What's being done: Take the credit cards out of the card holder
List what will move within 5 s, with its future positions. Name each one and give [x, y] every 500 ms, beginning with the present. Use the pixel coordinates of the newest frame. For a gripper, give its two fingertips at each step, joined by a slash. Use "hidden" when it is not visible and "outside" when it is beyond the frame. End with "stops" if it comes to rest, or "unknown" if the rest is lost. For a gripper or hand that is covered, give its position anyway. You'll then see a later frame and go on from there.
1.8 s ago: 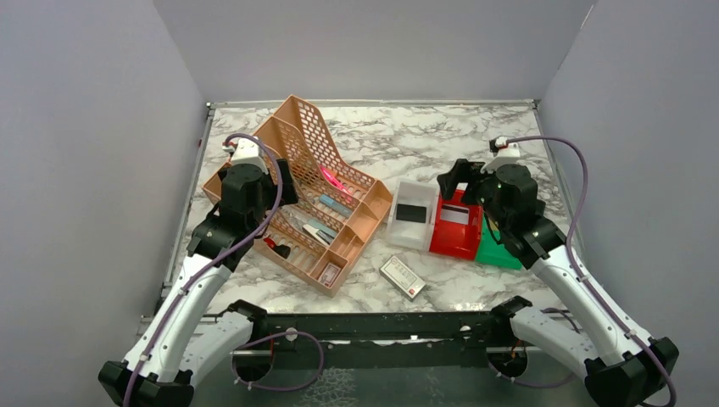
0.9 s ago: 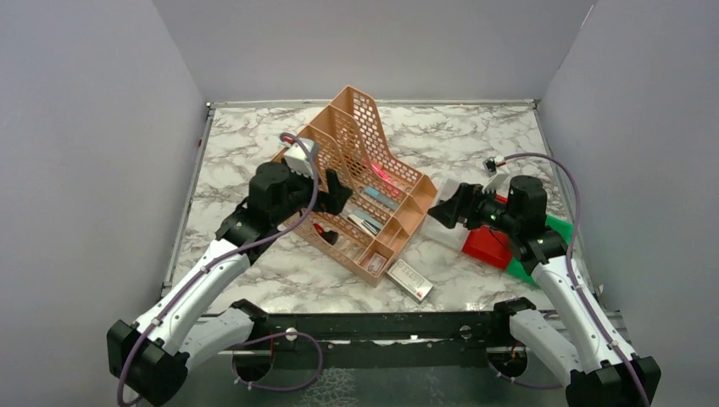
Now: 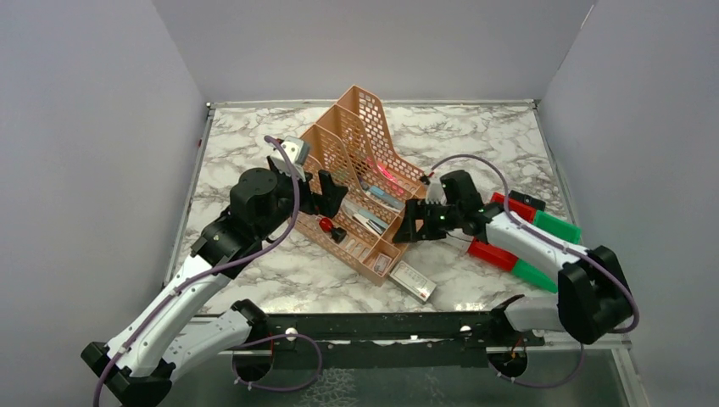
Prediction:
peach desk organizer: [357, 188] [328, 173] [326, 172] [326, 172] [314, 168] [284, 157] [264, 144] [249, 134] [245, 127] stops
white plastic bin: [456, 215] [456, 215] [456, 215] [456, 215] [456, 215] [456, 215] [456, 215] [456, 215] [456, 215] [455, 214] [442, 208]
red plastic bin: [500, 233] [500, 233] [500, 233] [500, 233] [500, 233] [500, 233] [500, 233] [500, 233] [500, 233] [498, 232] [485, 227]
green plastic bin: [546, 252] [546, 252] [546, 252] [546, 252] [546, 252] [546, 252] [546, 252] [546, 252] [546, 252] [544, 251] [530, 247]
robot's left gripper: [314, 175]/[346, 187] [305, 177]/[339, 190] [327, 179]/[357, 193] [386, 200]/[413, 217] [384, 205]/[410, 220] [335, 199]/[363, 206] [296, 197]/[326, 196] [277, 182]/[306, 179] [261, 173]/[290, 169] [265, 171]/[294, 166] [274, 172]/[302, 169]
robot's right gripper: [395, 240]/[414, 237] [351, 241]/[371, 231] [400, 202]/[433, 198] [464, 206]/[497, 218] [469, 211]/[502, 222] [445, 220]/[479, 224] [425, 230]/[457, 228] [429, 223]/[462, 223] [457, 201]/[490, 210] [462, 208]/[493, 220] [440, 209]/[468, 215]

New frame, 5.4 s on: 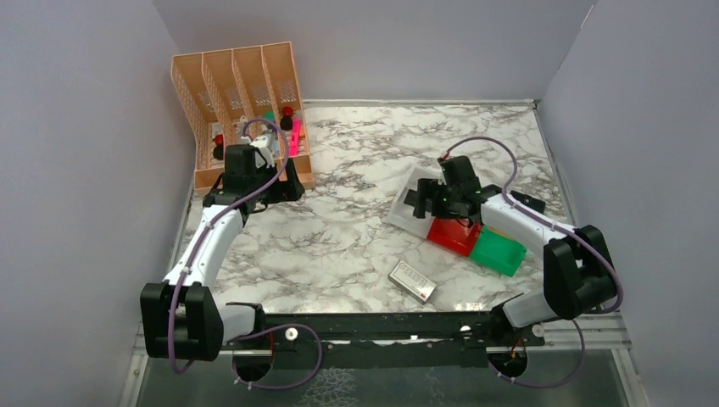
white plastic bin: [412, 201] [370, 194] [353, 189] [352, 189] [351, 192] [345, 202] [337, 215] [332, 222] stops
red plastic bin: [457, 219] [412, 211] [393, 205] [393, 205] [392, 208] [388, 212] [382, 216] [378, 219] stops
green plastic bin: [502, 238] [455, 228] [435, 223] [434, 223] [436, 224] [432, 221] [427, 218] [424, 216] stops
robot's left gripper: [276, 191]/[304, 188] [274, 201]/[303, 199] [273, 201]/[301, 198] [271, 201]/[300, 198] stops
robot's right gripper: [414, 214]/[442, 214] [368, 213]/[394, 206] [355, 212]/[379, 198] [354, 198]/[383, 201] [360, 208]/[386, 210] [354, 230]/[374, 222] [348, 242]/[366, 228] [339, 218]/[359, 210] [348, 214]/[373, 203] [377, 281]/[397, 272] [370, 282]/[391, 273]

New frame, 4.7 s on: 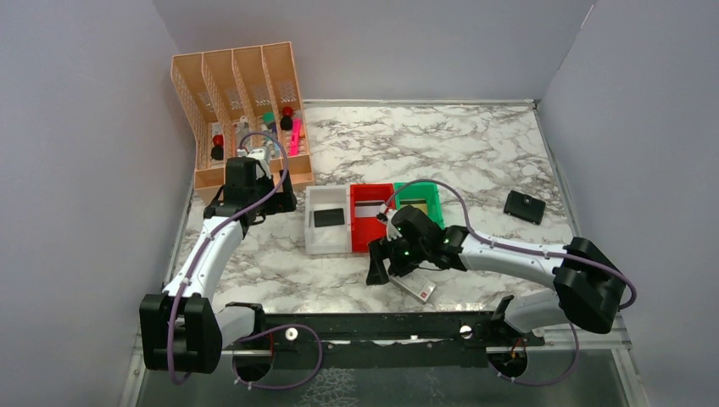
red plastic bin: [373, 217] [373, 217] [373, 217] [373, 217] [373, 217] [373, 216] [374, 208] [374, 202] stops
green plastic bin: [419, 216] [419, 216] [419, 216] [419, 216] [419, 216] [419, 215] [418, 205] [418, 198] stops
small white box: [412, 281] [431, 286] [450, 290] [464, 291] [476, 289] [485, 288] stops
robot's right gripper: [368, 282]/[387, 273] [394, 265]/[420, 264] [402, 275]/[426, 275] [421, 284]/[453, 292] [440, 257]/[469, 269] [382, 273]/[406, 270] [358, 251]/[384, 249] [359, 239]/[385, 237] [444, 175]/[475, 186] [510, 183]/[533, 203] [512, 192]/[534, 212]

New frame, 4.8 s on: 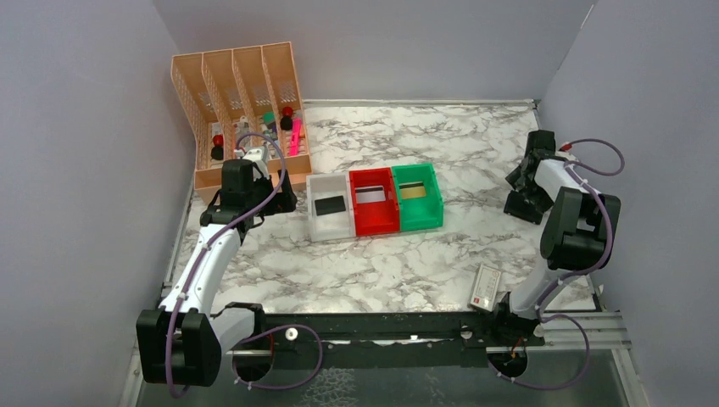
black card holder: [525, 207] [506, 208] [491, 208] [484, 207] [484, 206] [488, 207] [497, 211] [498, 210] [496, 209] stops
robot's right gripper: [517, 189]/[539, 210] [511, 194]/[530, 211] [474, 198]/[498, 212] [475, 192]/[493, 215] [475, 194]/[487, 220] [479, 199]/[492, 225] [495, 190]/[508, 217] [489, 200]/[495, 227] [487, 202]/[496, 223] [478, 207]/[491, 223] [482, 187]/[504, 208]

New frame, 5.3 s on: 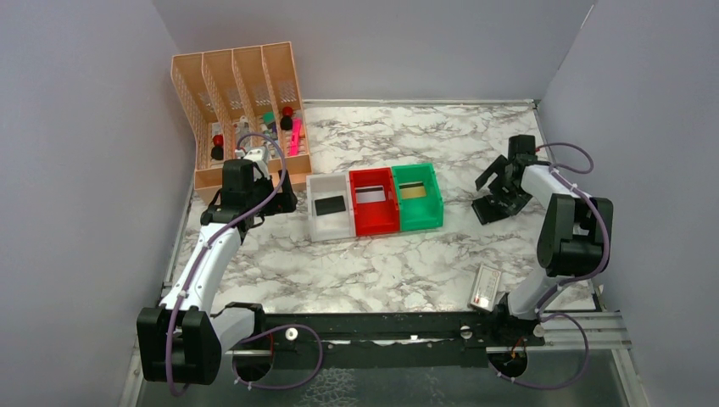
black card holder: [491, 209] [499, 212] [498, 212] [495, 214] [468, 221] [420, 274] [406, 287] [398, 293] stops
robot's left gripper: [267, 201]/[297, 199] [267, 201]/[297, 199] [267, 201]/[297, 199] [267, 201]/[297, 199] [267, 201]/[297, 199] [271, 200]/[300, 198] [319, 233]/[344, 237] [355, 276]/[374, 283] [389, 287]/[403, 294] [384, 289]/[399, 296] [386, 290]/[396, 296]
robot's right gripper: [480, 191]/[503, 211] [486, 201]/[511, 219] [485, 206]/[506, 228] [481, 209]/[500, 226] [458, 217]/[477, 227] [411, 276]/[430, 275] [385, 299]/[413, 292] [407, 289]/[427, 290] [402, 284]/[416, 288] stops

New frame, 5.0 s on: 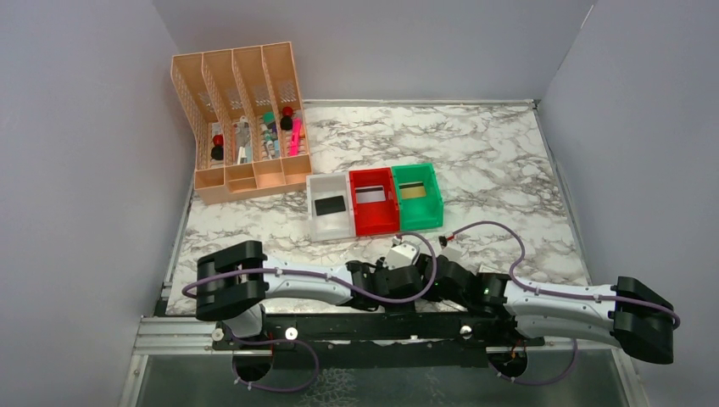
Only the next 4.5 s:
black card holder: [398, 293] [389, 292] [377, 291] [368, 288] [360, 286] [358, 285] [352, 282] stops
robot's left gripper: [386, 290]/[396, 296] [377, 290]/[386, 295] [366, 285]/[374, 288] [355, 281]/[363, 284] [352, 281]/[360, 283] [349, 280]/[357, 283] [349, 275]/[349, 275] [340, 278]/[355, 281] [335, 276]/[349, 280] [336, 281]/[349, 285]
robot's right gripper: [399, 284]/[413, 288] [393, 284]/[402, 286] [385, 281]/[393, 283] [379, 279]/[387, 281] [370, 281]/[382, 281] [365, 281]/[376, 279] [362, 277]/[372, 276] [358, 275]/[368, 275] stops

